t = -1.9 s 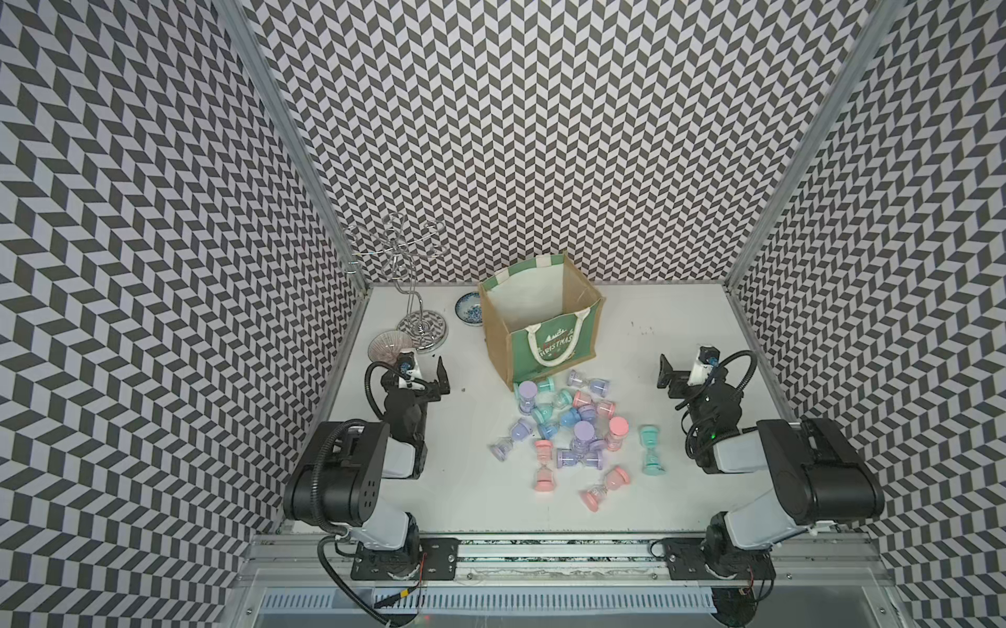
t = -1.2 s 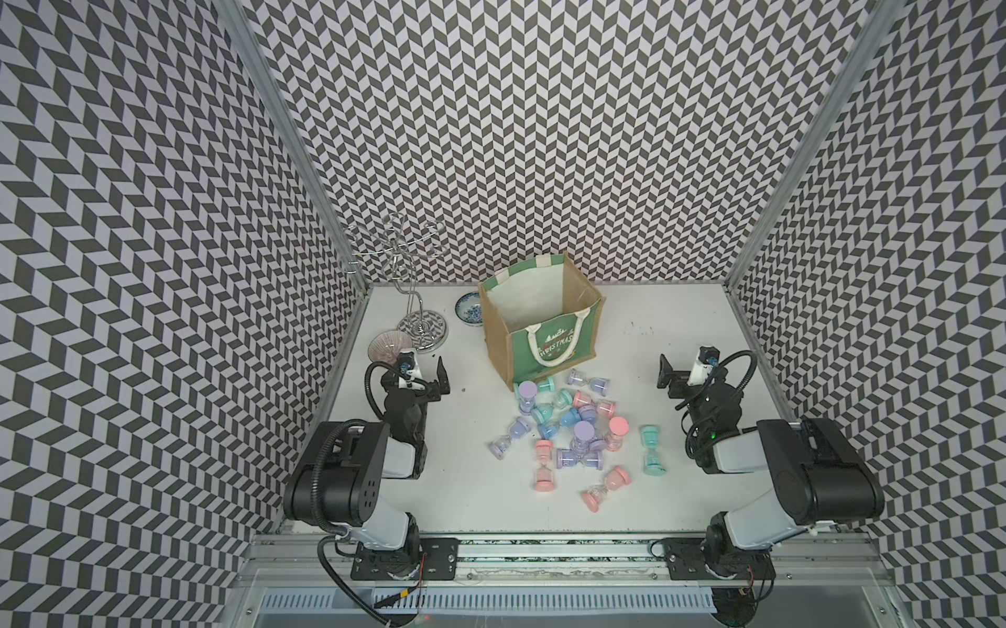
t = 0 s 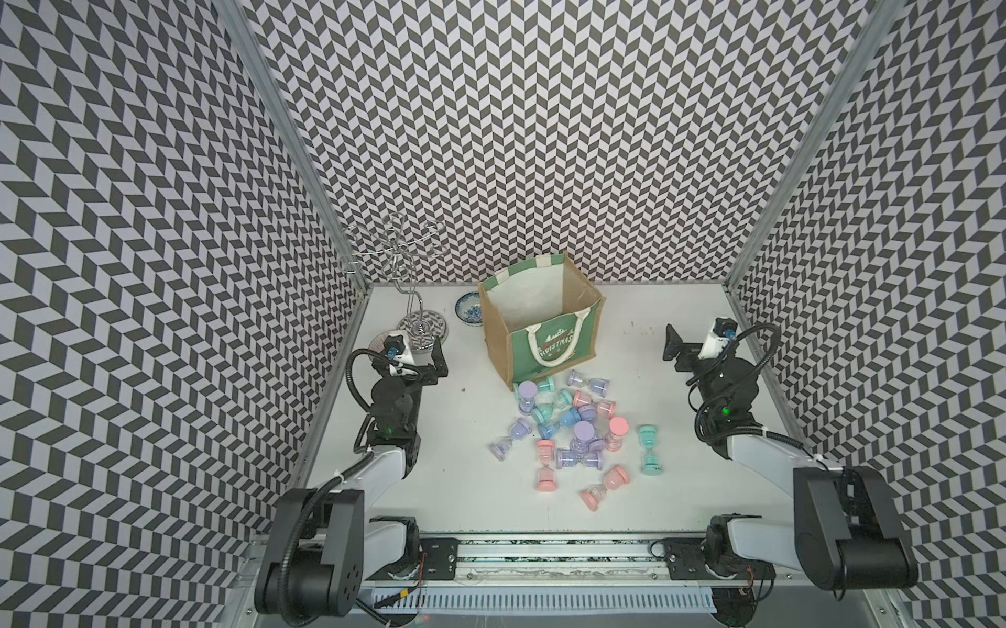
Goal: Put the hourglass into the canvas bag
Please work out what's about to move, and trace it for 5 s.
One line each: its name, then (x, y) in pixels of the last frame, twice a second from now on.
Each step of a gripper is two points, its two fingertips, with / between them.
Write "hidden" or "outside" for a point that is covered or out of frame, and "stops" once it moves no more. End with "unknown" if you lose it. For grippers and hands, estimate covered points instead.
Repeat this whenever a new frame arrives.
purple hourglass: (527, 397) (527, 397) (527, 397) (527, 397) (527, 397) (527, 397) hidden hidden hidden hidden (522, 357)
robot's left gripper: (396, 341)/(438, 338) (386, 330)/(418, 314) (417, 338)/(447, 326) (465, 357)/(499, 354) (506, 392)/(536, 396) (510, 394)/(538, 397) (518, 389)/(540, 393) (523, 387)/(541, 391) (524, 383)/(540, 386) (515, 379)/(532, 381) (519, 344)/(537, 346)
robot's right gripper: (667, 326)/(709, 326) (689, 313)/(720, 330) (651, 322)/(681, 336) (582, 370)/(614, 368) (558, 400)/(590, 390) (567, 395)/(599, 386) (569, 392)/(602, 383) (571, 389)/(604, 382) (572, 389)/(604, 382) (573, 387)/(604, 379) (575, 365)/(604, 356)

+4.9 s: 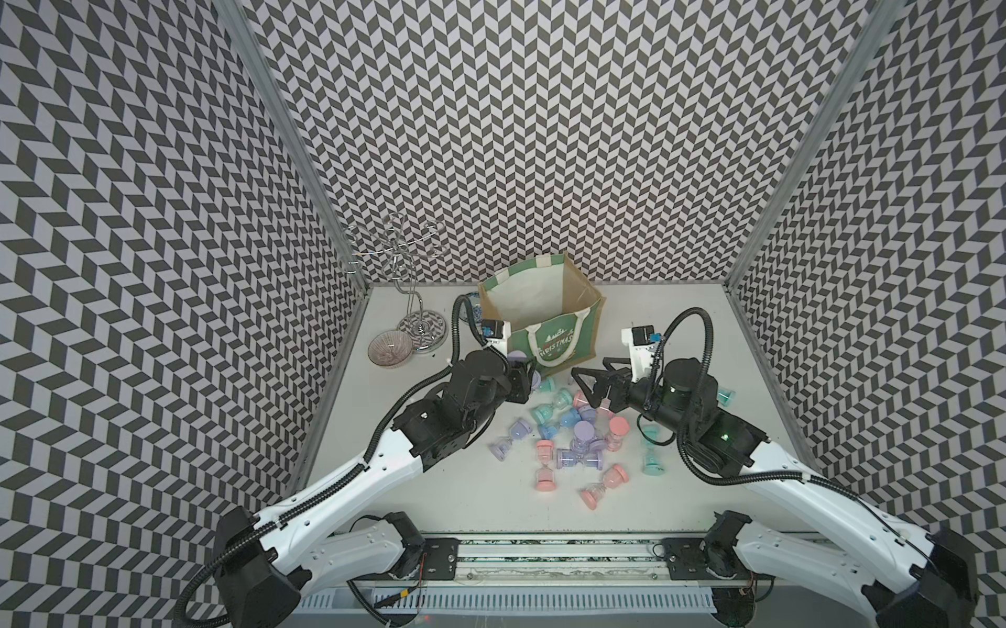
purple hourglass: (517, 369) (541, 308) (542, 287) hidden hidden hidden hidden hidden hidden hidden hidden
robot's left gripper: (516, 358)/(534, 360) (532, 291)/(550, 292) (530, 270)/(546, 268) (546, 285)/(560, 282) (547, 309)/(560, 307) (542, 315)/(561, 313) (539, 288)/(566, 285) (536, 293)/(565, 294) (547, 331)/(577, 346) (560, 386)/(586, 407) (567, 413)/(592, 436)
robot's right gripper: (574, 369)/(603, 361) (587, 340)/(616, 338) (585, 329)/(615, 330) (584, 329)/(616, 329) (581, 334)/(613, 333) (580, 335)/(612, 334) (578, 349)/(609, 346) (588, 353)/(620, 349) (614, 369)/(648, 372) (621, 399)/(656, 404) (620, 410)/(655, 415)

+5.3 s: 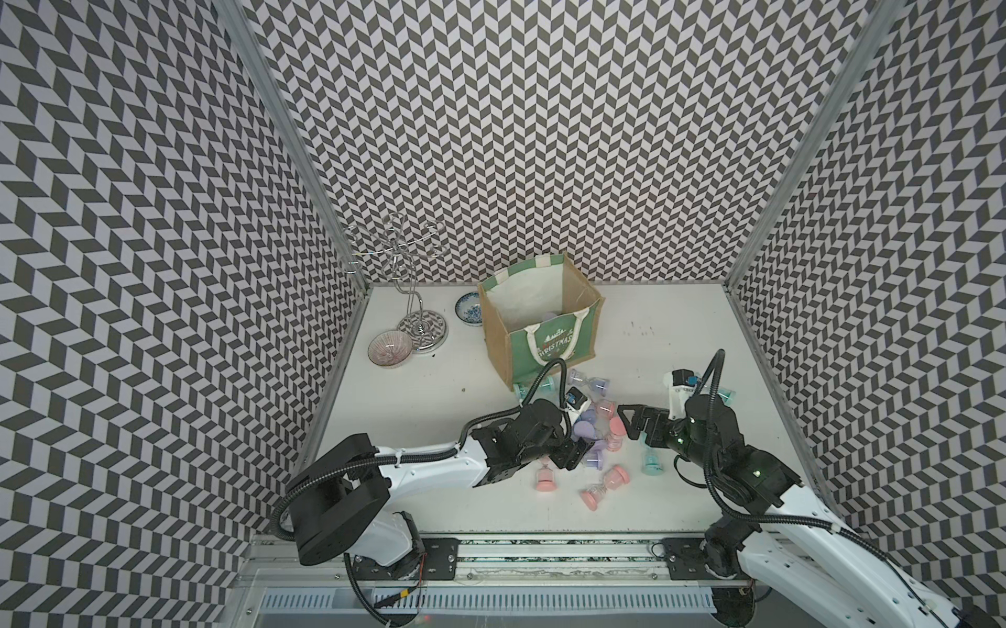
purple hourglass: (583, 436) (583, 436) (583, 435) (583, 432) (578, 409) (570, 378) (558, 326) (547, 317) (538, 311) (534, 317) (533, 318)
robot's left gripper: (571, 420)/(593, 442) (577, 425)/(594, 443) (580, 425)/(593, 438) (581, 420)/(594, 433) (574, 403)/(588, 416) (571, 370)/(588, 380) (547, 305)/(565, 309) (527, 276)/(543, 276) (532, 294)/(547, 294) stops
robot's right gripper: (620, 407)/(654, 412) (619, 404)/(652, 409) (618, 404)/(651, 409) (617, 403)/(650, 408) (611, 398)/(641, 399) (602, 385)/(628, 383) (593, 360)/(618, 358) (586, 351)/(611, 349) stops

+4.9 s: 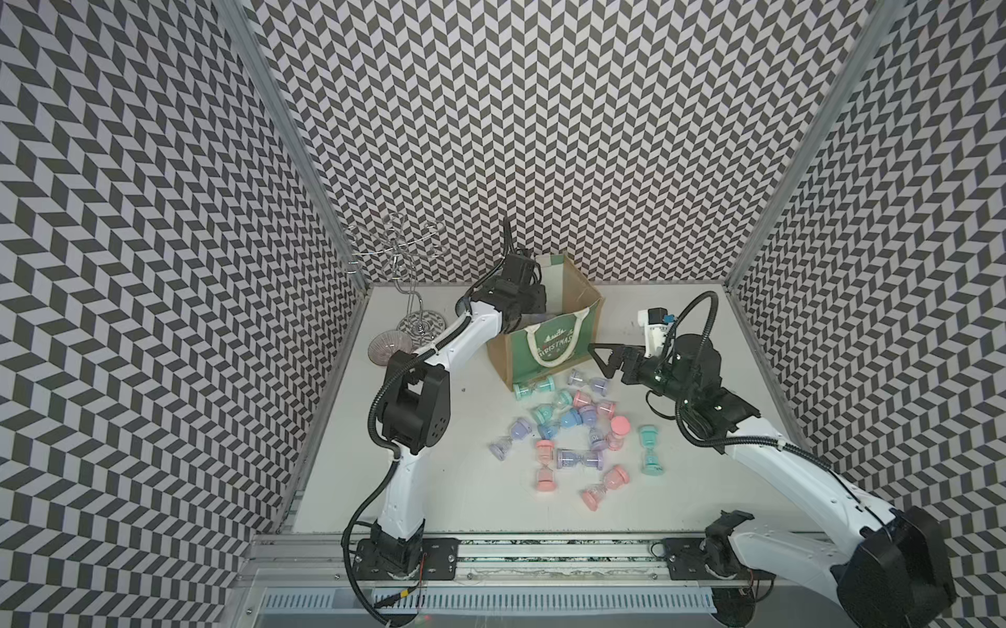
robot's left gripper: (529, 296)/(544, 296) (518, 299)/(533, 299) (518, 306)/(533, 306) (515, 307)/(536, 307) (512, 284)/(539, 284) (501, 330)/(532, 332) (490, 398)/(520, 400) (492, 434)/(523, 436) (490, 449)/(519, 452) stops
robot's right gripper: (590, 346)/(615, 347) (591, 346)/(615, 348) (592, 345)/(617, 348) (594, 345)/(619, 348) (594, 355)/(618, 355) (577, 384)/(602, 375) (555, 413)/(580, 396) (548, 426)/(571, 406) stops

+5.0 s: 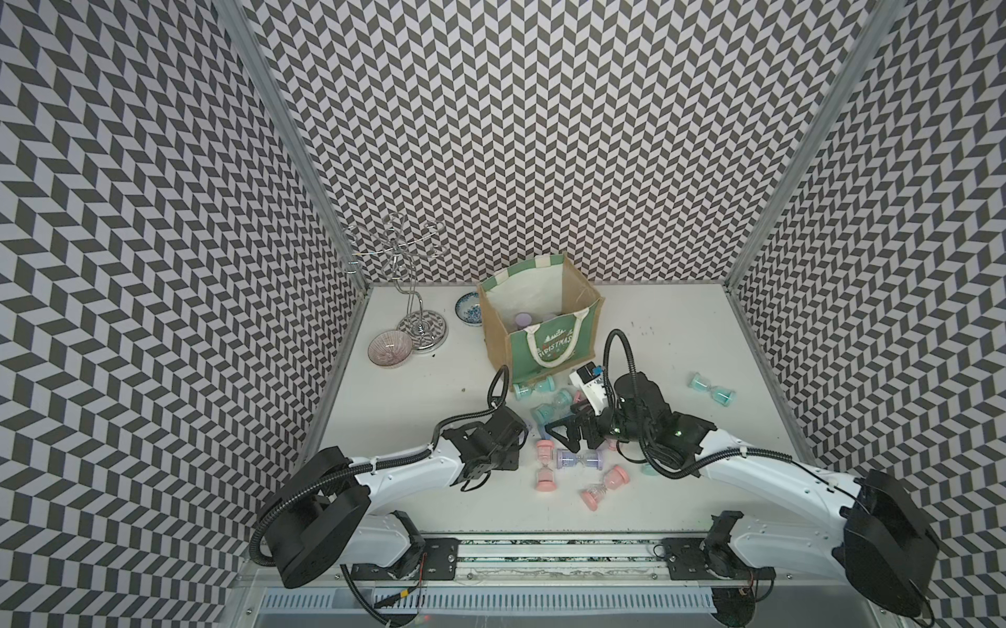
purple hourglass: (509, 438) (507, 431) (503, 410) (504, 372) (519, 322) (536, 283) hidden hidden hidden hidden hidden
robot's left gripper: (496, 450)/(516, 451) (497, 446)/(514, 446) (497, 431)/(513, 431) (491, 398)/(508, 398) (507, 340)/(526, 342) (523, 299)/(539, 301) (531, 295)/(545, 298) (523, 307)/(536, 311) (523, 313)/(537, 318) (521, 311)/(540, 317) (516, 277)/(540, 282)
robot's right gripper: (546, 429)/(570, 410) (548, 422)/(574, 405) (556, 410)/(582, 392) (560, 393)/(586, 378) (576, 360)/(604, 351) (589, 345)/(617, 341) (585, 346)/(612, 342) (585, 345)/(613, 341) (588, 344)/(616, 342) (591, 342)/(618, 340) (589, 351)/(616, 347)

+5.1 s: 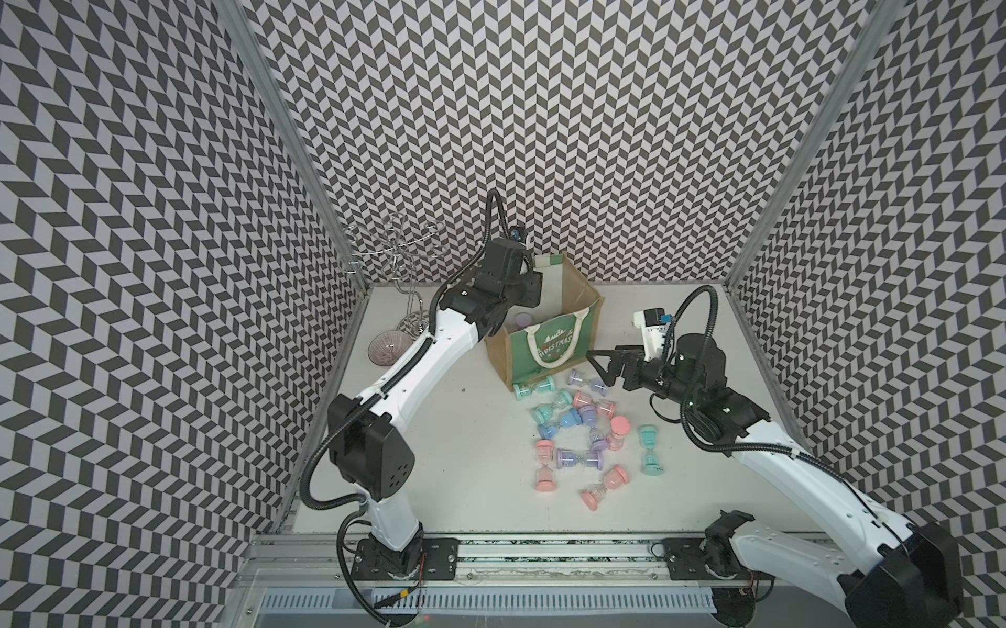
pink hourglass: (544, 466) (544, 466) (544, 466) (544, 466) (544, 466) (543, 466) (540, 465) (533, 463) (533, 452) (530, 429) (528, 407)
robot's left gripper: (515, 276)/(540, 280) (522, 318)/(550, 323) (525, 383)/(552, 388) (524, 433)/(551, 438) (527, 450)/(555, 454) (522, 453)/(547, 456) (526, 451)/(545, 453) (524, 450)/(539, 451) (525, 440)/(540, 441) (524, 414)/(539, 415) (522, 360)/(537, 361)
robot's right gripper: (588, 353)/(615, 348) (581, 376)/(608, 369) (570, 403)/(598, 390) (571, 425)/(599, 409) (570, 435)/(596, 417) (570, 433)/(595, 415) (570, 433)/(595, 415) (569, 430)/(595, 412) (571, 420)/(596, 402) (572, 412)/(598, 397) (577, 388)/(605, 376)

